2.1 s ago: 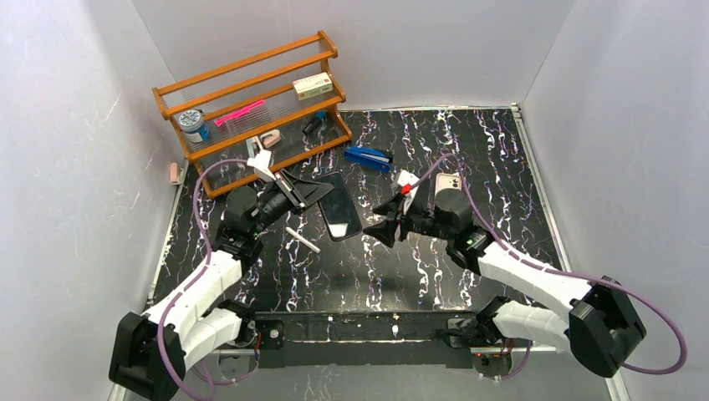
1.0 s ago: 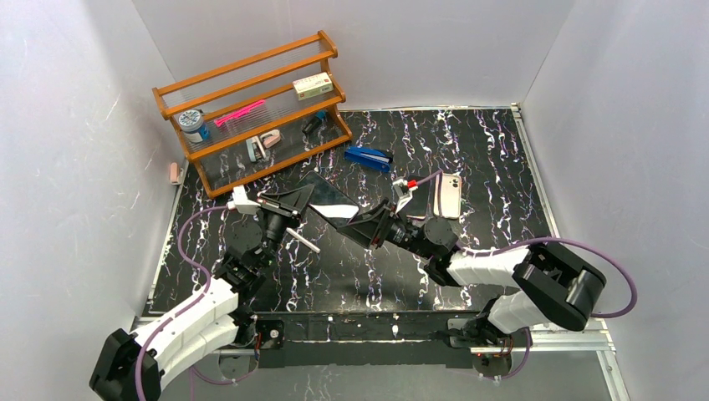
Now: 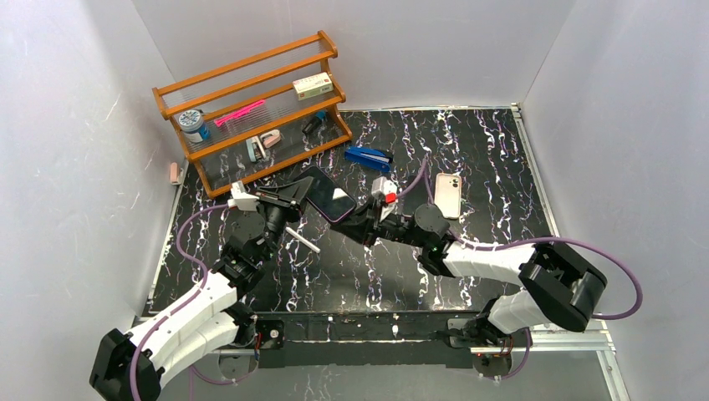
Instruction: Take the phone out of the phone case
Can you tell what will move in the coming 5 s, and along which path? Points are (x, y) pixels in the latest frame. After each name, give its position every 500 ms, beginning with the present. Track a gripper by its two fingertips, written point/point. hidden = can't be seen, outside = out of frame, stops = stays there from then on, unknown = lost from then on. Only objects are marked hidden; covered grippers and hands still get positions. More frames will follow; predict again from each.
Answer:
black phone with purple edge: (327, 195) (326, 199) (333, 205) (335, 209) (336, 210) (335, 209) (330, 206) (330, 204) (330, 205) (332, 208) (334, 209)
black phone case: (327, 195) (326, 199) (333, 205) (335, 209) (336, 210) (335, 209) (330, 206) (330, 204) (330, 205) (332, 208) (334, 209)
robot's left gripper: (313, 180)/(312, 178) (314, 179)/(315, 177) (332, 181)/(333, 181) (337, 186)/(338, 187) (339, 188)/(340, 188) (340, 184)/(341, 184) (334, 181)/(335, 181) (333, 179)/(334, 179) (334, 180)/(335, 181) (336, 184)/(337, 185) (339, 185)/(340, 186)
robot's right gripper: (330, 225)/(330, 223) (357, 220)/(363, 201) (358, 237)/(358, 214) (350, 242)/(347, 226) (347, 239)/(347, 239) (343, 236)/(343, 236) (347, 250)/(345, 236) (339, 248)/(337, 238) (335, 244)/(333, 236) (334, 243)/(333, 242) (337, 243)/(337, 241)

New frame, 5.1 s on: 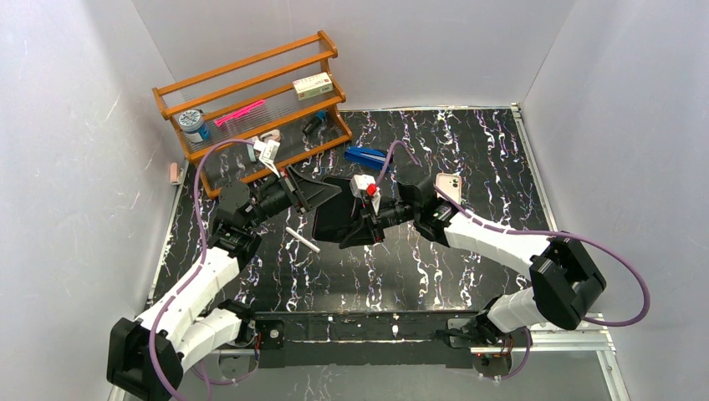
black phone with purple edge: (335, 209) (336, 209) (330, 207) (329, 208) (327, 208) (326, 207) (325, 204) (326, 204) (337, 202) (348, 199) (356, 206)
black phone case: (335, 209) (336, 209) (330, 207) (329, 208) (327, 208) (326, 207) (325, 204) (326, 204) (337, 202) (348, 199) (357, 206)
robot's left gripper: (339, 186)/(340, 186) (341, 185)/(342, 184) (336, 183)/(337, 182) (333, 184)/(334, 183) (333, 183)/(333, 182) (331, 182)/(332, 181) (329, 180)/(330, 179) (332, 180)/(333, 179) (339, 187)/(341, 185) (325, 187)/(342, 182) (336, 203)/(362, 212)
robot's right gripper: (338, 243)/(337, 241) (337, 241)/(337, 238) (341, 231)/(341, 227) (341, 219)/(341, 214) (342, 231)/(342, 223) (335, 241)/(335, 234) (334, 236)/(334, 232) (333, 226)/(333, 222) (343, 219)/(343, 218) (352, 216)/(352, 217) (356, 223)/(357, 223)

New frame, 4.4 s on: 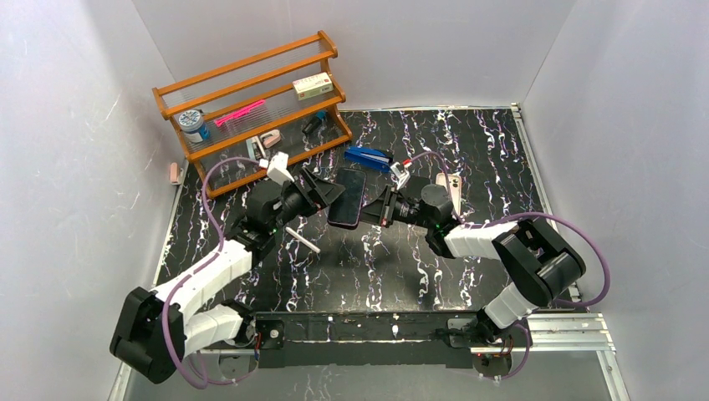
black phone with purple edge: (347, 198) (355, 204) (352, 207) (354, 207) (360, 208) (359, 209) (357, 208) (367, 201) (383, 198) stops
black phone case: (347, 198) (355, 204) (355, 207) (358, 207) (364, 208) (373, 207) (416, 196) (455, 184) (485, 172) (479, 189) (475, 196)
robot's left gripper: (329, 194)/(343, 186) (335, 196)/(360, 203) (341, 209)/(363, 222) (339, 209)/(359, 222) (346, 213)/(356, 219) (352, 223)/(354, 224) (346, 223)/(347, 225) (358, 212)/(359, 213) (378, 207)/(379, 208) (378, 211)/(382, 214) (374, 203)/(389, 213)
robot's right gripper: (350, 214)/(351, 214) (356, 223)/(357, 223) (356, 223)/(357, 224) (357, 223)/(358, 223) (359, 221)/(360, 222) (359, 221)/(360, 222) (398, 200)/(400, 201) (455, 203)/(457, 204) (491, 187)/(492, 188) (486, 201)/(488, 201) (479, 204)/(483, 205)

